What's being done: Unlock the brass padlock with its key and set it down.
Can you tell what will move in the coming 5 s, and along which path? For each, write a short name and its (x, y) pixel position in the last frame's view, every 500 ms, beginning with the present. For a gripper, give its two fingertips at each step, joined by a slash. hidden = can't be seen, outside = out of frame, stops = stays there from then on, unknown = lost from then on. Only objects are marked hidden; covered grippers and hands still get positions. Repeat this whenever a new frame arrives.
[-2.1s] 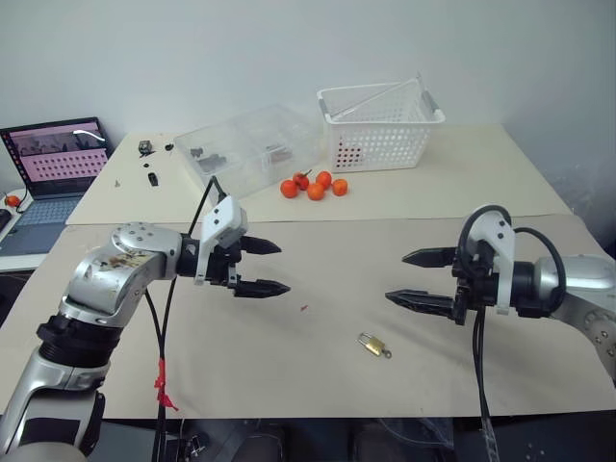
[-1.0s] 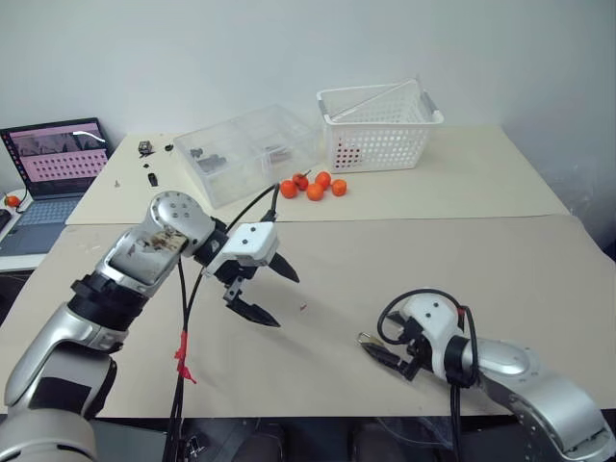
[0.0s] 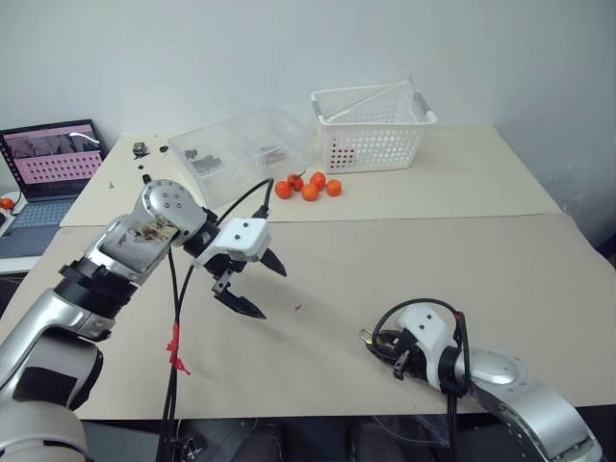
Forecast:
brass padlock: (372, 340) (326, 315) (308, 323) (310, 322) (312, 322) (312, 322) (312, 323) (315, 320) (310, 278) (322, 293) (328, 293)
small silver key: hidden hidden (324, 321) (325, 321) (326, 321) (326, 321) (327, 322) (329, 320) (325, 281) (336, 295) (343, 295)
left gripper: (287, 276)/(267, 319) (257, 286)/(245, 331) (248, 297)/(243, 345) (265, 294)/(262, 339) (305, 297)/(305, 339) (315, 309)/(319, 349) (315, 309)/(321, 342) (318, 313)/(321, 326) (312, 273)/(314, 285) (323, 289)/(324, 296) (330, 289)/(331, 296)
right gripper: (372, 335)/(367, 346) (328, 308)/(324, 322) (314, 313)/(312, 330) (324, 292)/(323, 333) (354, 291)/(346, 329) (362, 284)/(352, 321) (366, 281)/(354, 319) (369, 281)/(357, 319) (375, 278)/(367, 321) (370, 271)/(361, 312) (362, 283)/(355, 311)

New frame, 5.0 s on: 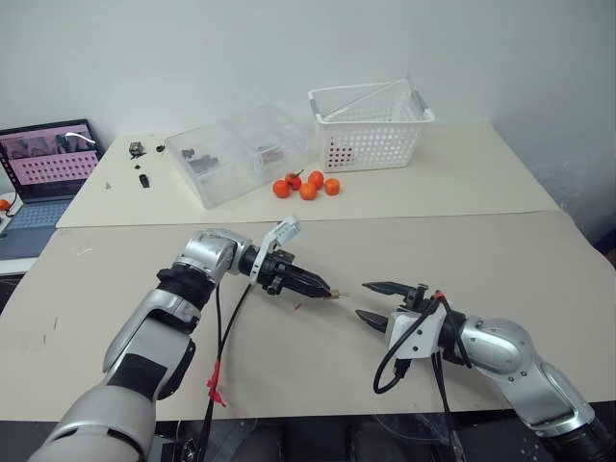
brass padlock: (328, 293) (331, 295) (334, 298) (336, 299) stops
small silver key: (344, 295) (346, 297) (349, 300) (352, 302) stops
left gripper: (330, 289)/(331, 295) (333, 291)/(333, 298) (336, 294)/(336, 301) (338, 295)/(338, 302) (339, 294)/(339, 301) stops
right gripper: (362, 284)/(355, 311) (360, 287)/(355, 308) (359, 292)/(356, 305) (358, 295)/(356, 303) (359, 295)/(356, 304) (359, 296)/(355, 304) (360, 295)/(357, 303) (362, 293)/(359, 301) (360, 293)/(357, 300) (358, 297)/(357, 301) (359, 299)/(357, 302)

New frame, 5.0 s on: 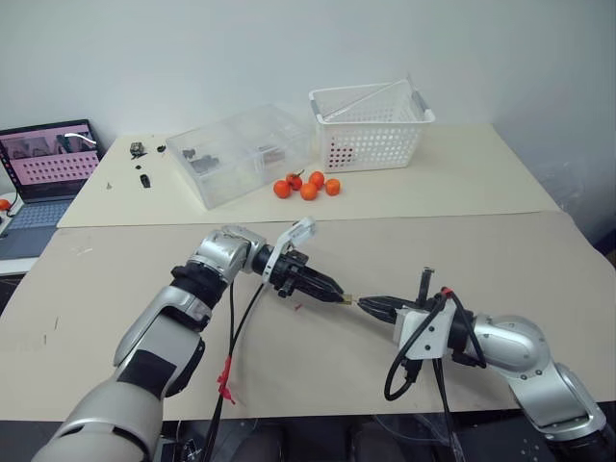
brass padlock: (341, 298) (340, 297) (340, 298) (342, 298) (344, 298) (346, 298) (348, 299) (349, 299) (349, 297) (349, 283) (351, 276)
small silver key: (356, 300) (355, 300) (355, 303) (357, 304) (359, 304) (361, 303) (363, 303) (365, 303) (365, 301) (366, 289) (369, 283)
left gripper: (344, 293)/(344, 300) (343, 292)/(343, 300) (343, 293)/(343, 301) (346, 294)/(346, 302) (347, 294)/(347, 302) (348, 294)/(349, 301) (351, 293)/(351, 301) (352, 292)/(352, 298) (348, 291)/(348, 297) (327, 289)/(328, 293) (339, 287)/(339, 291)
right gripper: (359, 299)/(357, 302) (356, 299)/(354, 302) (352, 298)/(351, 301) (354, 289)/(353, 295) (354, 285)/(351, 303) (353, 282)/(349, 311) (352, 284)/(348, 312) (352, 293)/(348, 304) (352, 290)/(348, 301) (354, 280)/(350, 289) (357, 273)/(353, 283)

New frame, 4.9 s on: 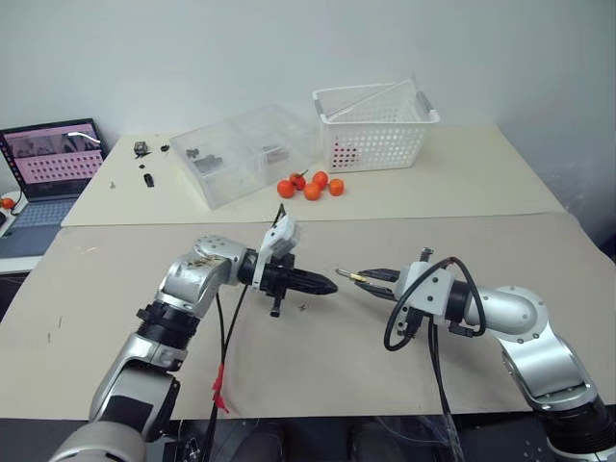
brass padlock: (351, 275) (347, 278) (348, 288) (354, 282) (359, 282) (365, 281) (346, 275) (322, 277) (319, 282) (320, 287) (321, 291)
small silver key: (370, 282) (366, 285) (367, 295) (372, 291) (376, 289) (383, 288) (362, 281) hidden hidden hidden (334, 288)
left gripper: (337, 287)/(338, 291) (346, 287)/(346, 291) (347, 280)/(346, 284) (347, 279)/(346, 283) (343, 274)/(343, 278) (338, 265)/(338, 269) (295, 243)/(298, 264) (269, 261)/(274, 297) (265, 269)/(272, 308) (273, 269)/(279, 308) (271, 265)/(279, 305)
right gripper: (358, 272)/(354, 283) (353, 275)/(350, 285) (354, 285)/(350, 295) (359, 280)/(356, 290) (364, 278)/(360, 288) (370, 277)/(366, 288) (351, 272)/(348, 283) (326, 273)/(325, 282) (339, 273)/(340, 289) (368, 271)/(373, 298) (398, 272)/(398, 312)

